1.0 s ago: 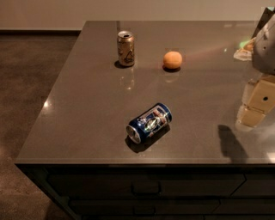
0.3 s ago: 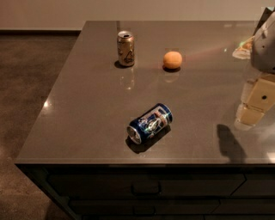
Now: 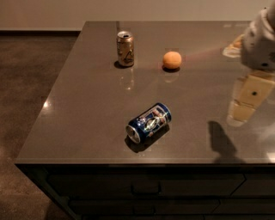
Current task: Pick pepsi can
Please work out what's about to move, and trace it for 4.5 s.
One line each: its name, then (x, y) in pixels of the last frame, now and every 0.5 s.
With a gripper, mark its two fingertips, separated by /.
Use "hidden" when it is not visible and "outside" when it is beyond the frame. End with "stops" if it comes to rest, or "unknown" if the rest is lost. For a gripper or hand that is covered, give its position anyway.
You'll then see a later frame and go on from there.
blue Pepsi can: (149, 123) (149, 124) (149, 123) (149, 124) (150, 124) (150, 124) (151, 125) (153, 122) (155, 110) (156, 103)
robot gripper: (234, 124)/(225, 53) (205, 119)/(184, 55) (191, 130)/(159, 67) (181, 140)/(145, 80) (176, 147)/(138, 90) (172, 150)/(136, 100) (163, 143)/(139, 107) (158, 133)/(144, 108) (160, 122)/(147, 95) (160, 114)/(147, 87)

